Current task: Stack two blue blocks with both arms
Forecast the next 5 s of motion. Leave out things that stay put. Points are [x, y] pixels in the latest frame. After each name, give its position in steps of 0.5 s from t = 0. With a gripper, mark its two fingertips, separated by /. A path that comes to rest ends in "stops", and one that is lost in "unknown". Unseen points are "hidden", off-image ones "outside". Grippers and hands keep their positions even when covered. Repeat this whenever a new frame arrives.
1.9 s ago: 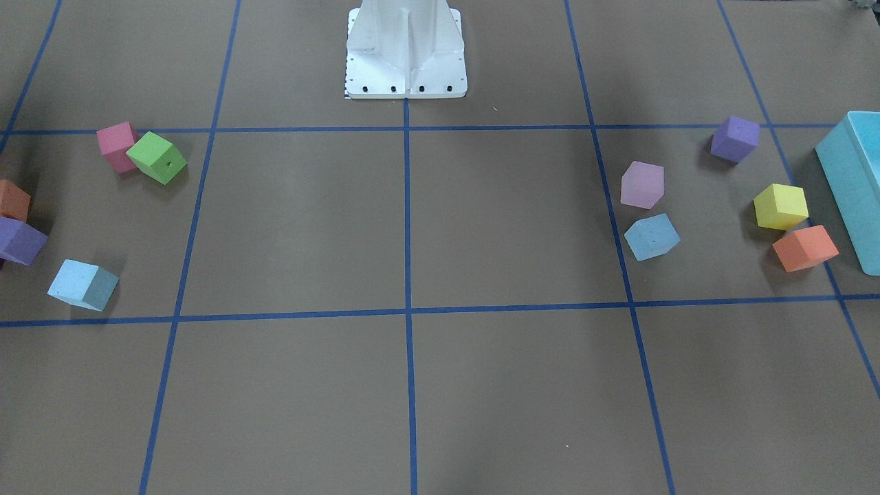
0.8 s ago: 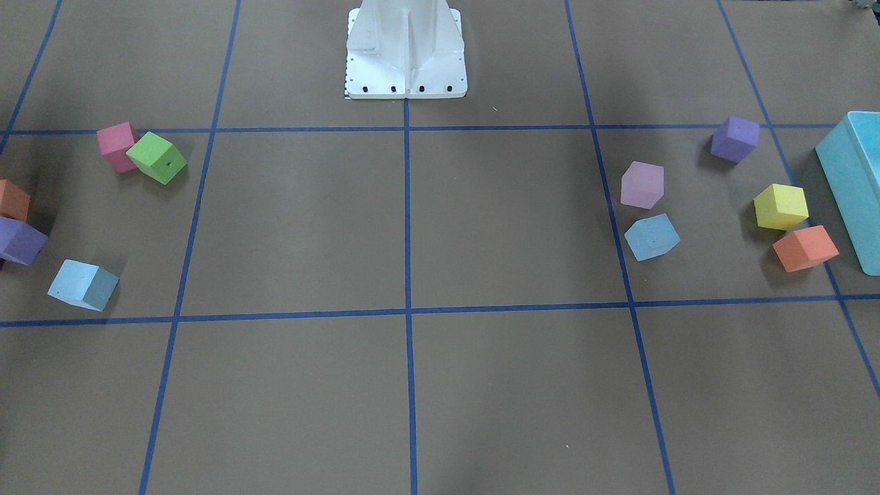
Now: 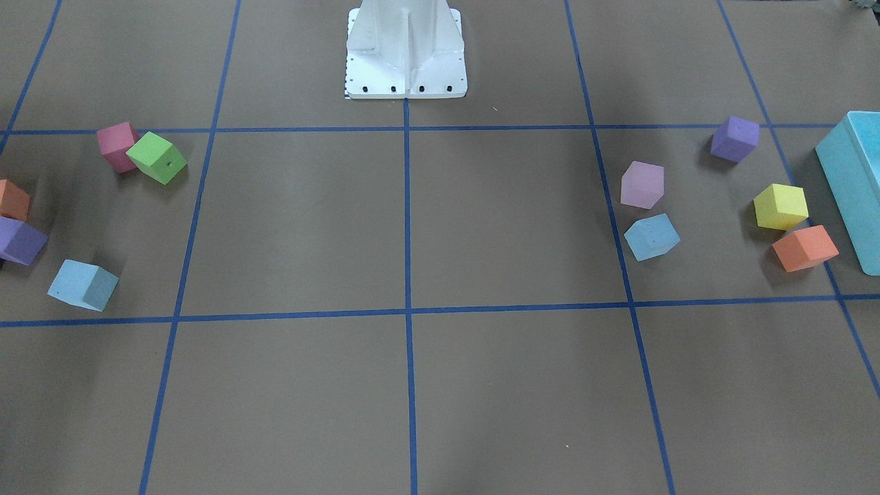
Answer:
light blue block: [84, 285] [84, 285] [84, 285] [83, 281] [81, 277] [80, 273] [161, 278] [255, 284] [369, 251] [390, 240] [401, 231]
robot's right gripper: outside [59, 278]/outside [87, 284]/[31, 281] [98, 283]/[43, 280] [111, 280]/[57, 278] [106, 278]/[64, 281] [151, 294]/[117, 301] [269, 289]/[236, 293] [394, 256]/[363, 253] [427, 233]/[399, 230] [426, 231]/[395, 228]

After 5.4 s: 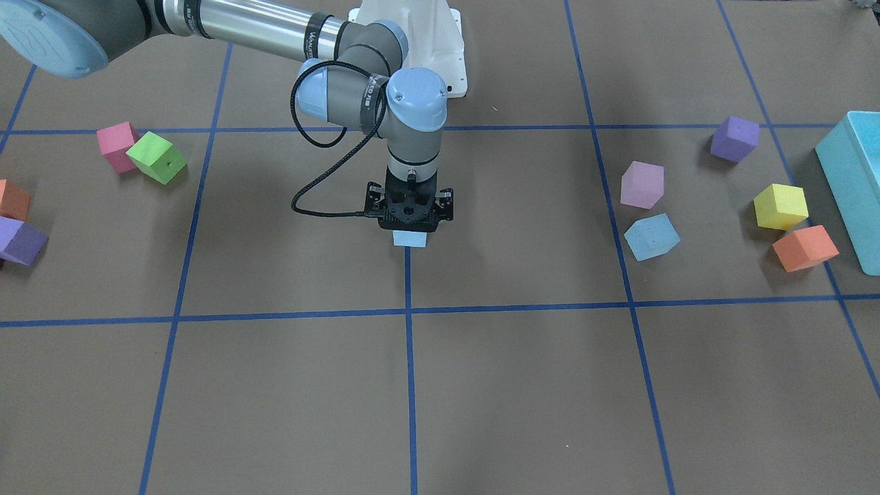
light blue block: [652, 237] [652, 237] [652, 237] [652, 237] [652, 237] [652, 237] [652, 237] [652, 237] [652, 237] [652, 237] [626, 235]
robot's left gripper: outside outside outside outside [854, 229]/[800, 228] [761, 231]/[713, 237] [699, 234]/[653, 240] [678, 238]/[636, 245] [672, 232]/[631, 238] [658, 229]/[618, 235] [646, 231]/[619, 235]
robot's right gripper: [431, 230]/[385, 226] [401, 244]/[344, 242] [241, 295]/[167, 302] [25, 305]/outside outside outside stops

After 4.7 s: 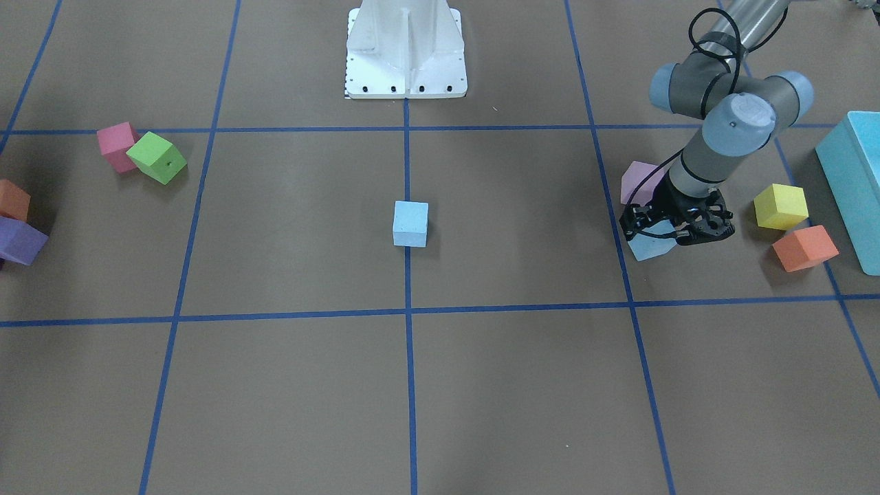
light blue block: [652, 237] [604, 234] [557, 231] [484, 227] [431, 221] [420, 214] [412, 209] stops
robot's left gripper: [654, 231]/[619, 236] [636, 229]/[610, 231] [574, 230]/[544, 232] [481, 222]/[449, 219] [431, 220]/[399, 214] [425, 214]/[394, 208] [420, 208]/[390, 201] [424, 207]/[387, 199] [430, 189]/[378, 177] [501, 186]/[441, 172] [725, 236]/[664, 218]

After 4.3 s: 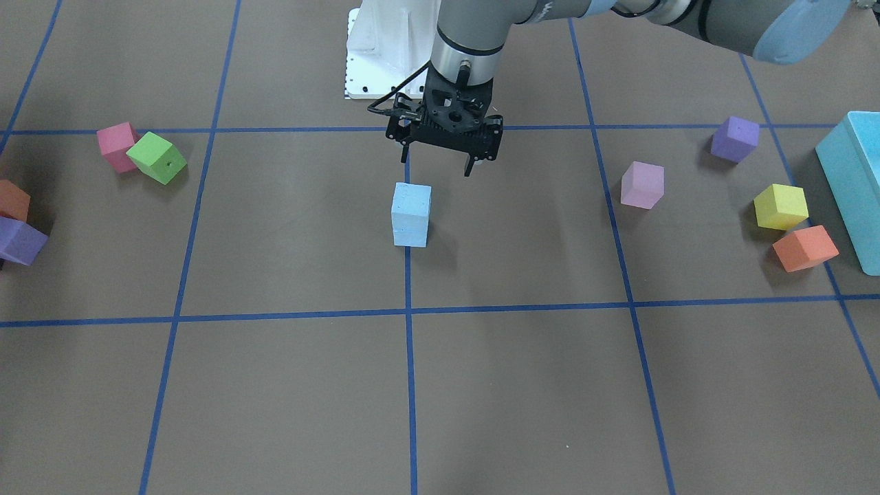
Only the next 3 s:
robot's left gripper: [461, 174]/[403, 160] [639, 224]/[577, 207] [873, 240]/[812, 224] outside outside outside outside

